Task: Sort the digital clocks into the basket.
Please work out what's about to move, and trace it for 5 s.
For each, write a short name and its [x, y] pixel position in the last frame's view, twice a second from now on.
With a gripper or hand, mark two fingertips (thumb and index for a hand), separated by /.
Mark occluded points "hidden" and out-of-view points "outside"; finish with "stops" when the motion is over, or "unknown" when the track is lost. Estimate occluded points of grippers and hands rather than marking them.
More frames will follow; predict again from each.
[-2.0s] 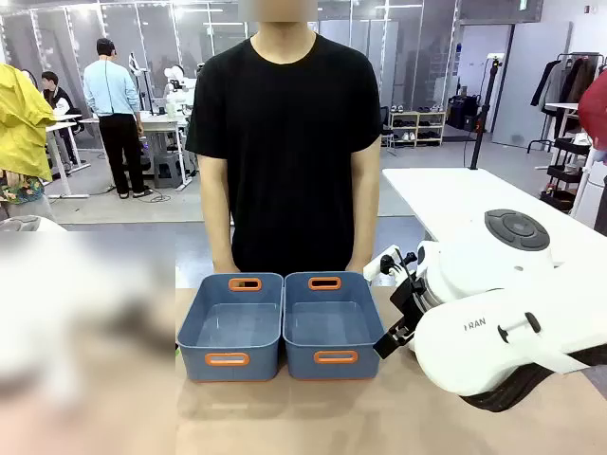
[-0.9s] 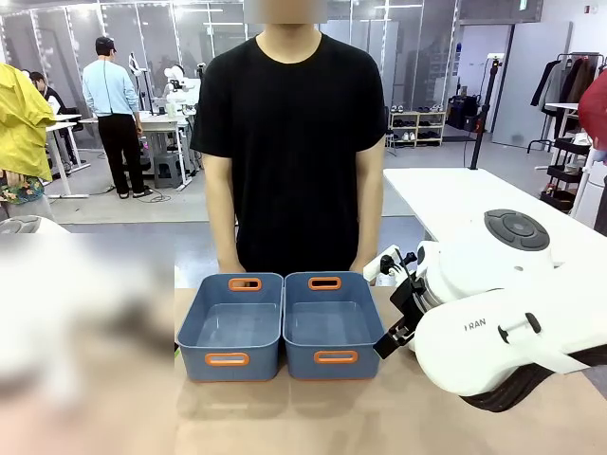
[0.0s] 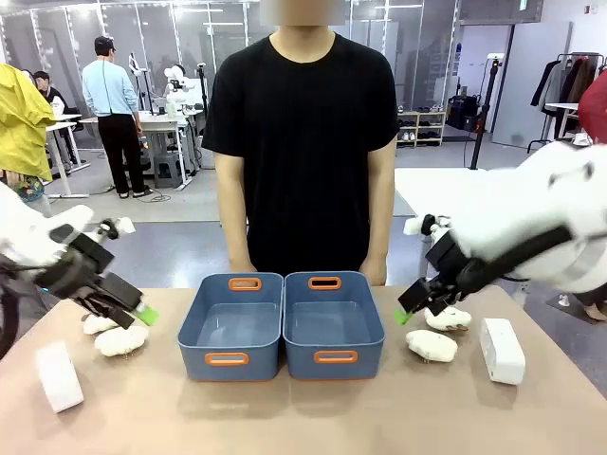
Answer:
white cloud plush toy: [447, 318] [447, 318] [447, 318] [447, 318] [421, 303] [325, 256] [258, 305] [247, 317] stops
hand on the left: [254, 285]/[248, 298] [255, 285]/[249, 298] [257, 285]/[250, 298] [264, 285]/[258, 297] [274, 284]/[267, 297] [259, 286]/[252, 298] [240, 287]/[234, 299] [230, 290]/[224, 302] [240, 290]/[234, 302] [228, 277]/[217, 283] [192, 280]/[183, 285]
hand on the right: [361, 278]/[367, 291] [364, 278]/[370, 290] [377, 282]/[383, 288] [420, 300]/[443, 310] [407, 291]/[430, 311] [322, 242]/[329, 267] [250, 293]/[244, 316] [290, 254]/[288, 274] [394, 268]/[399, 279] [378, 281]/[384, 292] [365, 284]/[370, 296]
robot's left gripper: [166, 321]/[142, 322] [96, 297]/[97, 322] outside outside outside outside outside outside [15, 336]/outside [73, 346]/[16, 374] [86, 361]/[31, 385]
robot's right gripper: [434, 308]/[403, 313] [463, 300]/[455, 277] [575, 340]/[575, 299] outside outside stops

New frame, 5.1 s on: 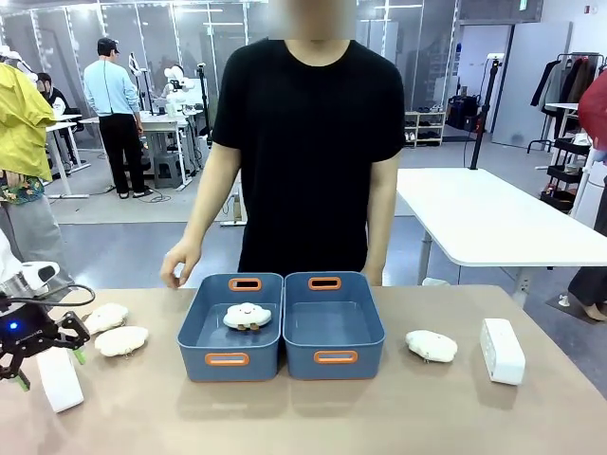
white digital clock: [60, 376] [58, 379] [54, 381] [54, 381] [54, 381] [51, 374] [64, 324] [134, 271] [240, 286] [317, 303] [334, 317]
white cloud plush toy: [121, 341] [122, 339] [127, 326] [204, 312] [247, 328] stops
hand on the left: [181, 282]/[174, 288] [153, 322]/[114, 332] [138, 325]/[118, 344] [217, 302]/[203, 327] [264, 295]/[252, 316] [286, 270]/[275, 284] [271, 269]/[263, 280] [213, 290]/[206, 303] [226, 285]/[219, 298] [250, 282]/[243, 295] [273, 281]/[266, 294]
hand on the right: [362, 283]/[367, 296] [345, 280]/[351, 294] [334, 280]/[340, 293] [346, 277]/[352, 290] [365, 278]/[371, 288] [368, 276]/[374, 285] [353, 269]/[359, 281] [358, 271]/[364, 283] [360, 274]/[365, 286] [365, 277]/[371, 289] [381, 275]/[389, 283]
robot's left gripper: [87, 362]/[33, 386] [69, 388]/[59, 393] [77, 382]/[47, 395] [77, 382]/[47, 395] [77, 382]/[47, 395] [77, 382]/[47, 395] [67, 322]/[35, 332] [187, 255]/[160, 260] [296, 280]/[270, 282] [335, 297]/[311, 299] [345, 312]/[316, 313]

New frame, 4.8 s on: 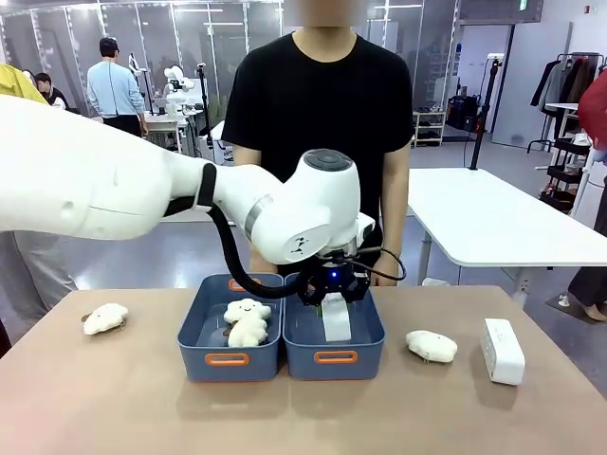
white cloud plush toy: [432, 346] [432, 346] [432, 346] [431, 348] [415, 326] [390, 264] [254, 261] [224, 324] stops
hand on the left: [274, 282]/[267, 295] [273, 279]/[265, 293] [259, 270]/[252, 283] [244, 268]/[237, 279] [240, 268]/[234, 280] [238, 271]/[232, 282] [229, 268]/[222, 280] [221, 266]/[216, 276] [225, 265]/[221, 274] [248, 271]/[241, 282] [261, 280]/[255, 292]
hand on the right: [373, 280]/[379, 289] [394, 269]/[402, 275] [408, 291]/[422, 298] [405, 330]/[426, 345] [396, 332]/[414, 339] [376, 261]/[396, 275] [239, 257]/[234, 268] [217, 311]/[206, 335] [217, 316]/[202, 335] [267, 227]/[258, 235] [377, 270]/[381, 280]
robot's left gripper: [346, 308]/[322, 310] [350, 306]/[313, 308] [345, 286]/[305, 289] [288, 269]/[250, 282] [212, 237]/[182, 267] [71, 226]/[56, 270] [11, 260]/[6, 306] stops
robot's right gripper: outside outside outside outside outside outside outside outside [575, 318]/[543, 287] [542, 324]/[493, 309] [534, 352]/[484, 343]

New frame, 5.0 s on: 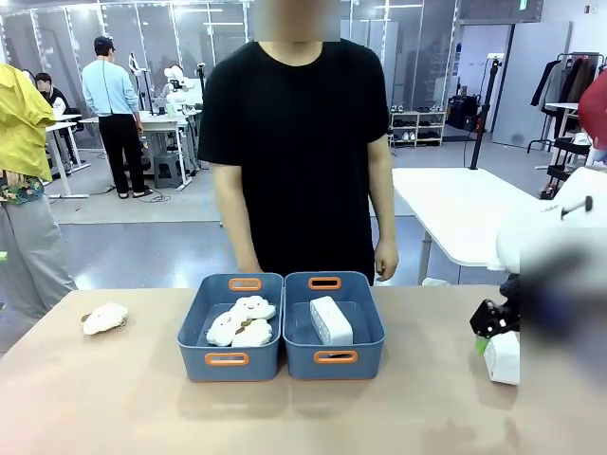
white digital clock: [502, 351] [502, 351] [501, 350] [503, 351] [501, 341] [483, 270] [455, 243] [490, 232] [542, 220] [403, 256] [343, 276]
white cloud plush toy: [105, 318] [105, 318] [105, 318] [105, 318] [106, 320] [147, 297] [228, 317] [244, 322] stops
hand on the left: [261, 280]/[255, 292] [229, 289]/[223, 300] [194, 281]/[189, 290] [145, 273]/[138, 278] [132, 311]/[103, 313] [166, 287]/[134, 308] [242, 303]/[231, 329] [248, 282]/[244, 302] [234, 248]/[231, 260] [248, 271]/[241, 282] [230, 283]/[224, 296]
hand on the right: [377, 270]/[381, 280] [371, 259]/[377, 268] [374, 274]/[381, 283] [373, 283]/[380, 294] [352, 278]/[358, 291] [346, 276]/[351, 289] [354, 276]/[359, 289] [367, 278]/[373, 290] [381, 282]/[388, 290] [359, 274]/[366, 287] [358, 265]/[364, 280]
robot's right gripper: [534, 352]/[484, 343] [528, 358]/[480, 350] [532, 356]/[485, 348] [519, 356]/[484, 349] [516, 353]/[491, 347] [493, 284]/[476, 270] [435, 257]/[433, 235] outside [537, 236]/[537, 215] [418, 269]/[404, 255] [358, 284]/[341, 278]

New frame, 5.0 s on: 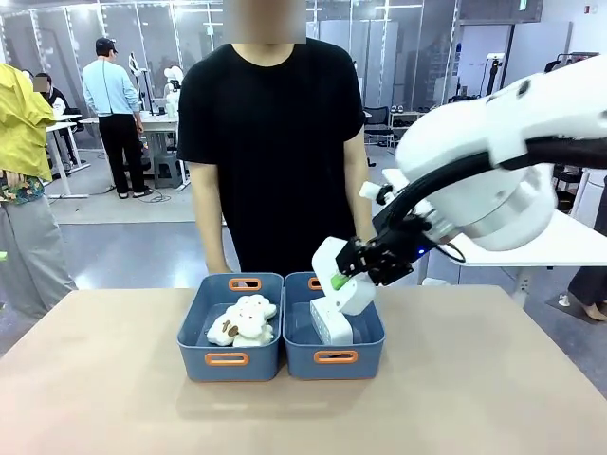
white digital clock: [331, 322] [331, 322] [331, 322] [317, 327] stops
white digital clock: [343, 276] [330, 291] [323, 302] [334, 318] stops
hand on the left: [230, 283]/[224, 296] [240, 280]/[234, 293] [254, 274]/[246, 286] [268, 269]/[261, 281] [259, 269]/[252, 281] [237, 273]/[230, 285] [235, 276]/[228, 289] [238, 278]/[230, 290] stops
hand on the right: [358, 265]/[364, 280] [357, 267]/[362, 281] [365, 271]/[371, 284] [382, 277]/[388, 286] [372, 275]/[378, 288] [336, 272]/[343, 287] [339, 273]/[345, 289] [344, 275]/[351, 290] stops
robot's right gripper: [358, 284]/[341, 278] [335, 304]/[318, 302] [340, 306]/[321, 303] [346, 304]/[318, 300] [362, 298]/[331, 292] [356, 300]/[325, 294] [356, 299]/[325, 293] [390, 296]/[360, 286] [477, 296]/[466, 262] [565, 320]/[571, 277] [578, 324]/[583, 281]

